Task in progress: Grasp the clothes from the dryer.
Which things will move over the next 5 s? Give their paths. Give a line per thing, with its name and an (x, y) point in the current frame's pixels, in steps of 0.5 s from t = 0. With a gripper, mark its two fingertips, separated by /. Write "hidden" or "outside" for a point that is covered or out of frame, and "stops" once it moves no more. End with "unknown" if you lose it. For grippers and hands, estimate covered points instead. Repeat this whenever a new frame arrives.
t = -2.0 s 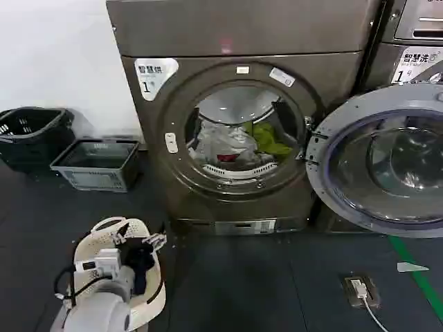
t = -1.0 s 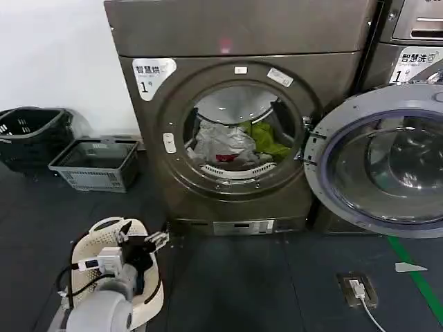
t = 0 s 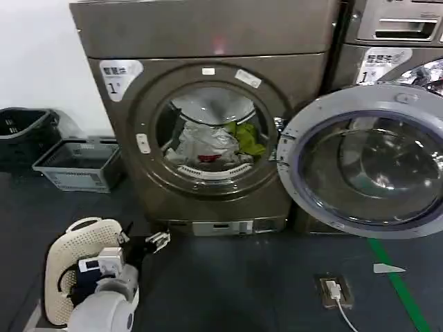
yellow-green garment: (246, 139) (238, 138) (230, 138) (222, 138) (218, 138) (218, 141) (218, 147) (218, 152) (216, 159) (214, 168) (213, 177)

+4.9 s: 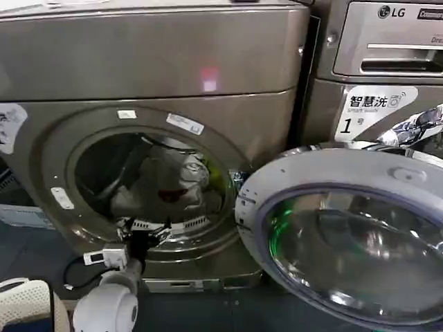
yellow-green garment: (213, 174) (215, 190) (213, 206) hidden hidden hidden hidden hidden hidden hidden hidden
robot's left gripper: (142, 216)/(169, 216) (141, 216)/(168, 216) (141, 217)/(168, 217) (142, 217)/(168, 216) (141, 212)/(168, 212) (142, 197)/(167, 197) (148, 171)/(170, 172) (155, 158)/(176, 160) (168, 153)/(181, 168) (174, 170)/(177, 189) (171, 181)/(171, 199)

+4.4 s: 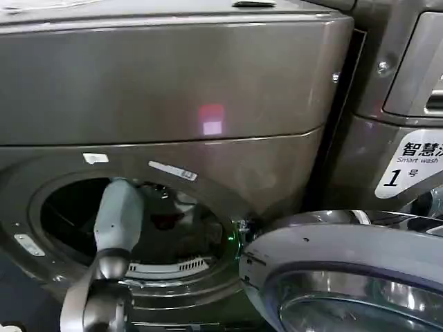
robot's left gripper: (174, 167)/(178, 185) (171, 178)/(171, 197) (177, 190)/(177, 208) (181, 203)/(181, 220) (181, 211)/(181, 228) (182, 223)/(182, 225) (181, 227)/(181, 227) (186, 225)/(186, 225) (200, 187)/(200, 187) (185, 141)/(185, 141) (174, 124)/(174, 124)

